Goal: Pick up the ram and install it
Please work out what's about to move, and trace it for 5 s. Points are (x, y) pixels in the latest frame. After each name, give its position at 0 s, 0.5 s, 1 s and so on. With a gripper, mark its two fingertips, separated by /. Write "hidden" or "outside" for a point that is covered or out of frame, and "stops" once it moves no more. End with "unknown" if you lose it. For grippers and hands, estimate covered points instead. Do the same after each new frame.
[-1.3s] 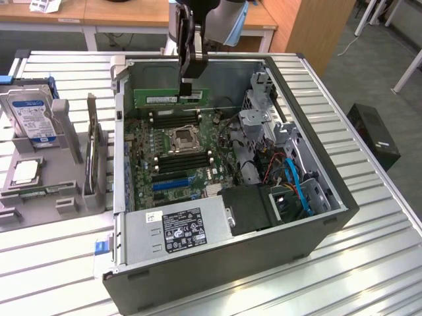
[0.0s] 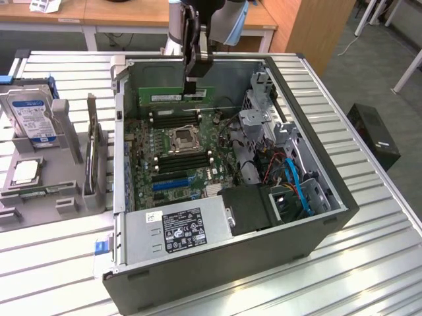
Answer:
green RAM stick: (177, 96) (179, 94) (181, 92) (183, 90) (183, 89) (183, 88) (183, 87) (182, 87) (182, 87) (182, 92) (181, 96)
black robot gripper: (190, 93)/(190, 91) (192, 91)/(192, 89) (194, 89)/(194, 87) (196, 87)/(196, 84) (196, 86)/(196, 83) (196, 85)/(196, 83) (195, 85)/(195, 82) (194, 84)/(194, 81) (194, 84)/(194, 82) (193, 89)/(193, 86) (193, 93)/(193, 91)

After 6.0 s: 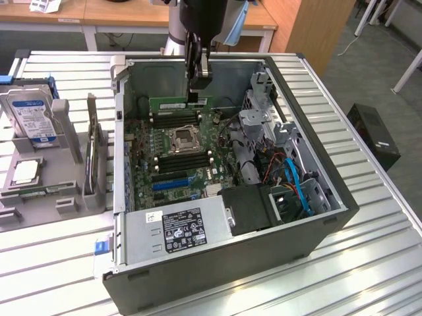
green RAM stick: (181, 105) (182, 104) (183, 104) (185, 104) (186, 103) (188, 103) (189, 104) (190, 104) (190, 107) stops
black robot gripper: (193, 102)/(193, 99) (194, 102)/(194, 99) (195, 101)/(195, 99) (197, 101)/(197, 99) (198, 101)/(198, 98) (200, 101)/(200, 98) (202, 101)/(201, 98) (201, 102)/(201, 100) (201, 105)/(201, 102) stops

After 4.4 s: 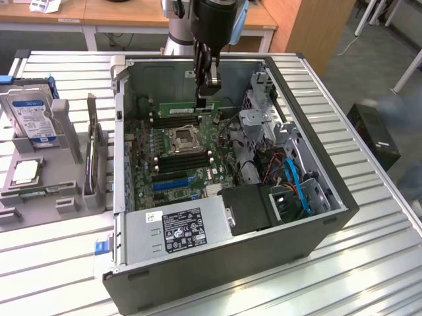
green RAM stick: (189, 109) (189, 109) (189, 110) (189, 110) (189, 111) (188, 115) (188, 118) (188, 122) (187, 126) (187, 129) (187, 132)
black robot gripper: (200, 107)/(200, 105) (200, 107)/(200, 105) (200, 108)/(200, 105) (200, 108)/(200, 105) (200, 109)/(200, 106) (200, 113)/(200, 110) (200, 116)/(199, 114) (199, 120)/(199, 118) (199, 124)/(198, 121) (199, 127)/(198, 124) (198, 130)/(198, 128)

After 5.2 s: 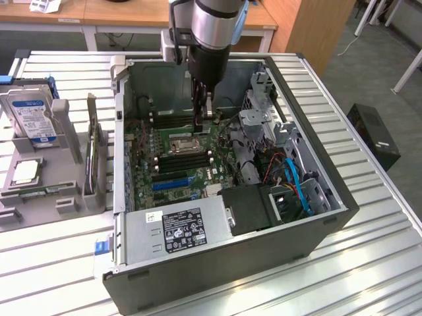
green RAM stick: (187, 134) (186, 136) (186, 138) (186, 140) (186, 143) (185, 145) (185, 147) (185, 149) (185, 151) stops
black robot gripper: (198, 132)/(198, 129) (197, 134)/(197, 131) (197, 136)/(197, 134) (197, 139)/(197, 136) (196, 141)/(196, 138) (196, 143)/(196, 141) (195, 145)/(195, 143) (195, 148)/(195, 145) (194, 150)/(194, 147) stops

